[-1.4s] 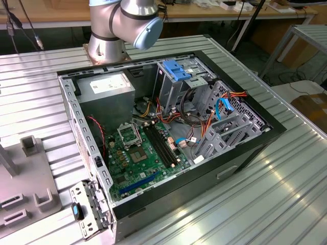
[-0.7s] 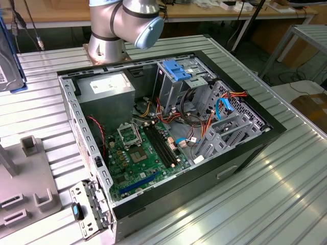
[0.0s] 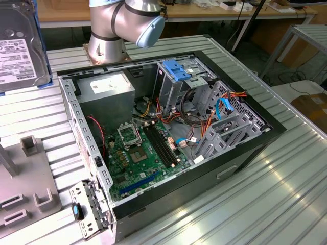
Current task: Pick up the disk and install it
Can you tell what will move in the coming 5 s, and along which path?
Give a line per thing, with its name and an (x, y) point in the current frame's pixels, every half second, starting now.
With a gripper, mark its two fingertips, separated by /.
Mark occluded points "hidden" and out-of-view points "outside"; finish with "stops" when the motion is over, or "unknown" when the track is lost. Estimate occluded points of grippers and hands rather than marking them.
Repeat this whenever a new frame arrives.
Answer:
hard drive in blue caddy: (10, 46) (29, 44) (50, 42) (73, 40) (93, 38) (112, 37) (132, 35) (151, 34) (161, 32) (169, 32) (174, 31)
gripper: outside outside (27, 13)/(30, 21) (54, 12)/(59, 20) (78, 11)/(84, 19) (101, 10)/(107, 17) (125, 10)/(132, 16) (142, 9)/(149, 15) (155, 9)/(162, 15) (162, 8)/(169, 14) (164, 8)/(171, 14)

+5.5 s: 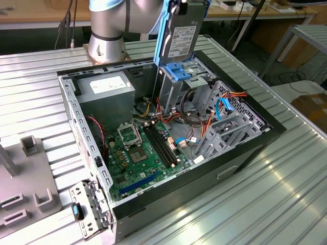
hard drive in blue caddy: (180, 30) (190, 29) (195, 30) (200, 33) (206, 38) (212, 44) (219, 51) (226, 58) (231, 63) (235, 66) (237, 67)
gripper: (173, 8)/(180, 14) (186, 8)/(193, 13) (191, 8)/(199, 13) (196, 12)/(204, 17) (202, 16)/(210, 22) (206, 19)/(214, 26) (219, 30)/(228, 37) (226, 35)/(235, 43) (231, 39)/(240, 47) (232, 39)/(241, 48) (240, 46)/(250, 55)

